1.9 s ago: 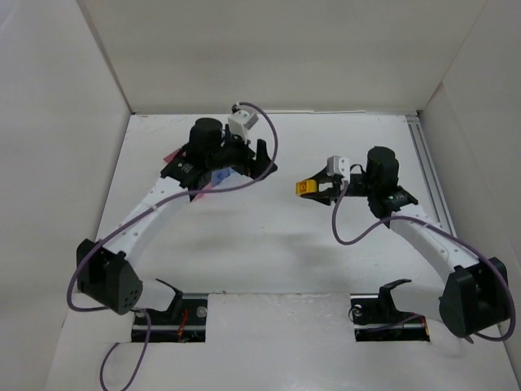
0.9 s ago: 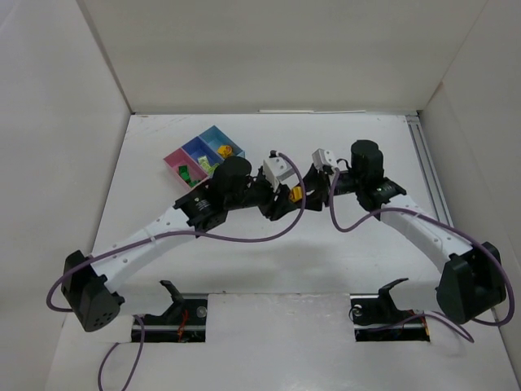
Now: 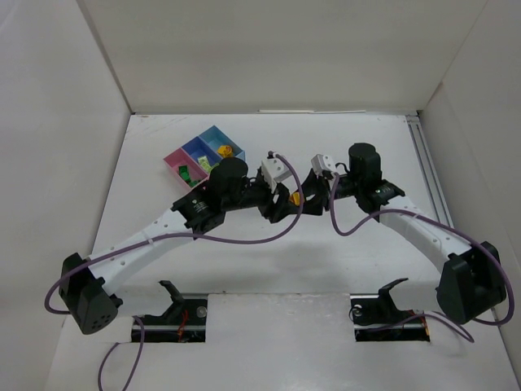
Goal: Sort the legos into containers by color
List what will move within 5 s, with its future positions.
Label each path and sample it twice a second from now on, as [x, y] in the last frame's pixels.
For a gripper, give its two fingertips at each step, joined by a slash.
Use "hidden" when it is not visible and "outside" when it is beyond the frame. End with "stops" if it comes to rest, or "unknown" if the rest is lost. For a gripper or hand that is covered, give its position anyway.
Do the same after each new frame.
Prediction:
robot's left gripper: [289, 191]/[298, 206] [293, 195]/[299, 206] [298, 198]/[303, 208] [299, 200]/[303, 209] [279, 189]/[284, 195] [270, 179]/[281, 192] [291, 194]/[297, 214] [298, 199]/[302, 212] stops

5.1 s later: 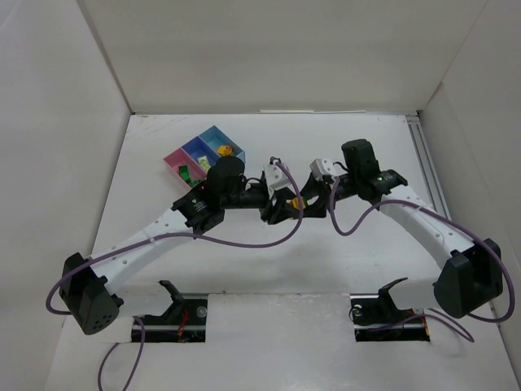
yellow lego brick: [298, 203] [298, 202] [298, 202] [298, 201] [299, 203] [300, 204] [300, 204] [300, 203] [299, 200] [276, 179] [251, 149]
robot's left gripper: [298, 198]/[301, 211] [297, 193]/[303, 211] [299, 197]/[302, 209] [289, 192]/[292, 200] [292, 193]/[296, 204] [297, 192]/[302, 210] [302, 197]/[306, 208] [302, 196]/[305, 207] [301, 195]/[304, 206] [282, 179]/[287, 187] [246, 150]/[255, 153]
robot's right gripper: [293, 216]/[289, 205] [293, 216]/[289, 205] [294, 215]/[290, 204] [295, 211]/[291, 200] [297, 212]/[292, 202] [298, 215]/[293, 205] [298, 216]/[293, 205] [298, 217]/[292, 203] [297, 215]/[291, 202] [315, 206]/[308, 183] [312, 171]/[306, 145]

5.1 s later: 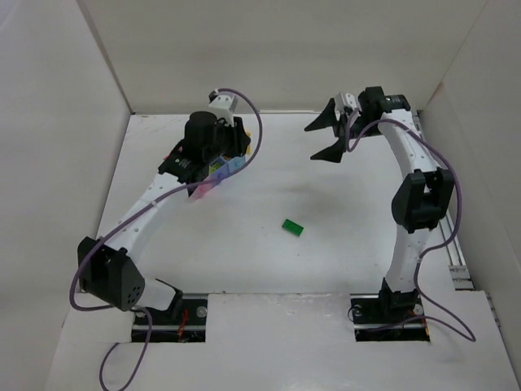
yellow lego brick: [246, 142] [229, 136] [216, 145] [217, 145] [217, 146] [217, 146] [217, 146] [217, 146] [217, 146] hidden hidden
dark green lego brick: [293, 227] [293, 227] [293, 227] [293, 227] [293, 227] [293, 227] hidden [247, 189] [223, 169] hidden hidden
robot's left gripper: [240, 137]/[248, 139] [222, 130]/[230, 127] [210, 141]/[217, 137] [206, 144]/[225, 133] [196, 147]/[216, 134] [175, 160]/[197, 142] [176, 170]/[197, 152] [172, 182]/[192, 161] [167, 191]/[189, 168] [166, 196]/[190, 174] [162, 197]/[186, 175]
robot's right gripper: [310, 158]/[305, 132] [298, 149]/[306, 127] [314, 158]/[329, 143] [297, 189]/[311, 168] [288, 226]/[299, 204] [285, 238]/[296, 219] [288, 231]/[294, 224] [268, 211]/[272, 204] [202, 168]/[206, 160] [181, 176]/[194, 160] [200, 168]/[217, 150]

